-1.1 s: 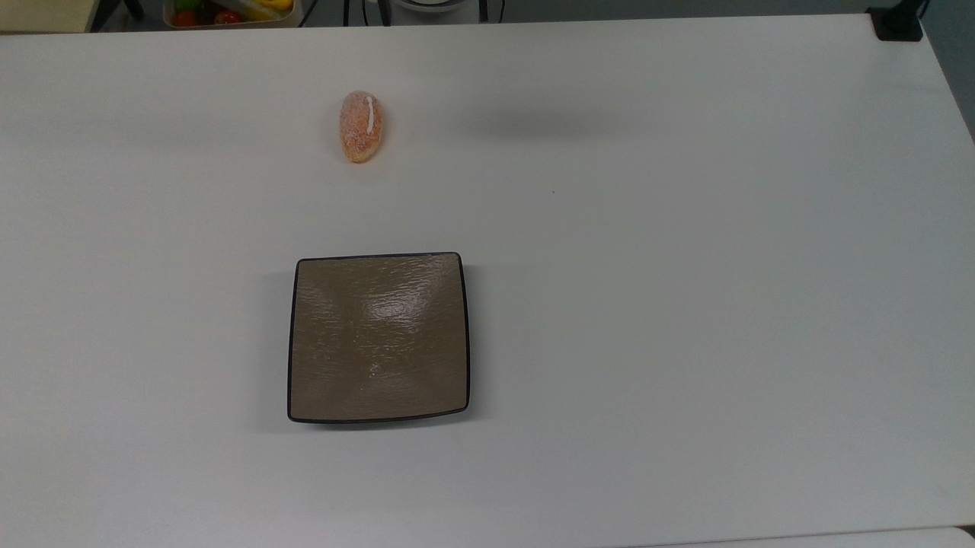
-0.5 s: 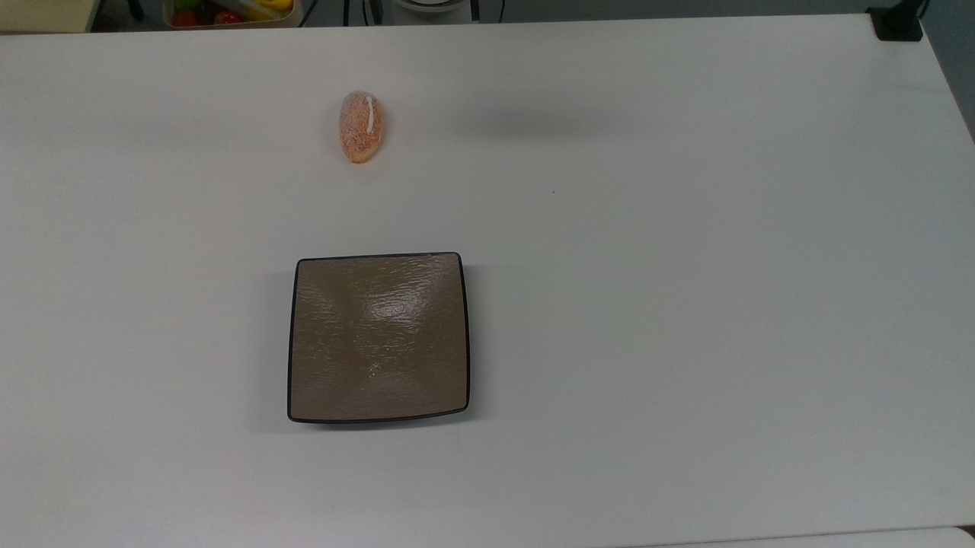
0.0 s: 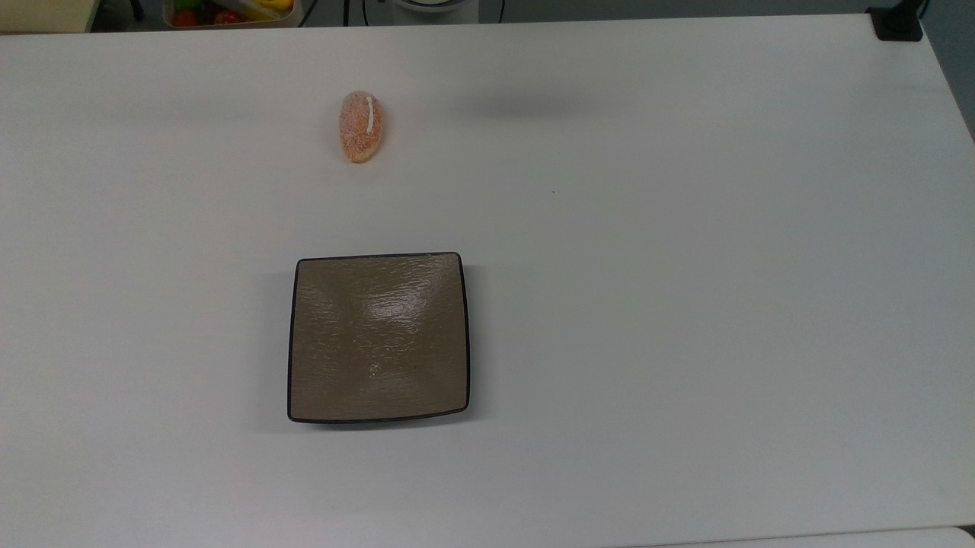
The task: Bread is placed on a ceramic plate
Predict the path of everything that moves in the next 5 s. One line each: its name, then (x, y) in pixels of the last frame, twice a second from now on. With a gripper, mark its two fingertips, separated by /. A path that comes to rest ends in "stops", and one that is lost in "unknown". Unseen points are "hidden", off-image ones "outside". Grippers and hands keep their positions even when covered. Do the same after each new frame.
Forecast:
bread roll: (361, 126) (361, 126) (361, 126) (361, 126) (361, 126) (357, 128) (347, 128) (344, 174) (349, 259) (365, 323) (384, 346)
gripper: outside (370, 10)/outside (359, 63)/(425, 52) (329, 92)/(392, 86) (322, 114)/(383, 109) (330, 118)/(375, 113) (337, 116)/(356, 114) (332, 142)/(355, 141) (342, 249)/(372, 245) (353, 320)/(383, 314) (362, 345)/(418, 334)

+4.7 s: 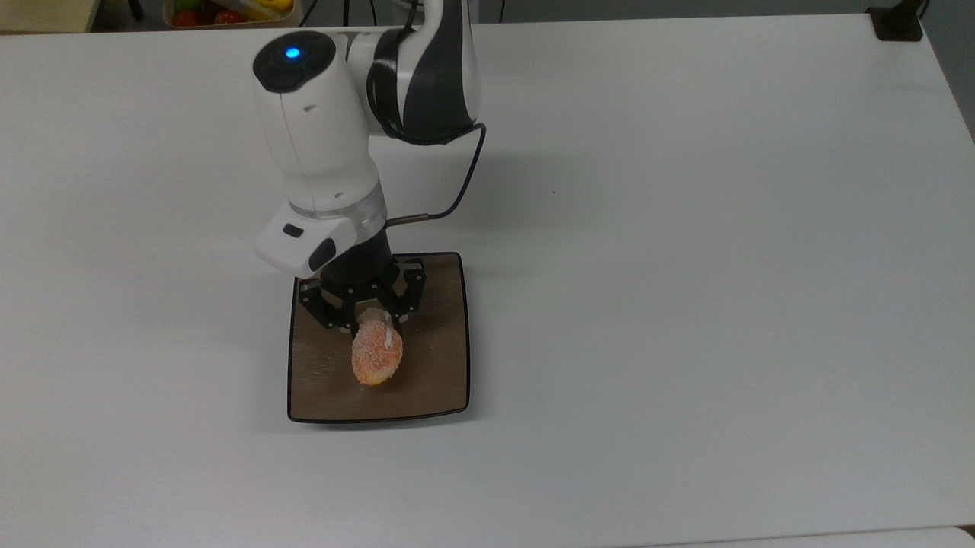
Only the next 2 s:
gripper: (361, 339)/(395, 332) (360, 345)/(432, 329) (350, 270)/(432, 253) (326, 30)/(416, 17) outside

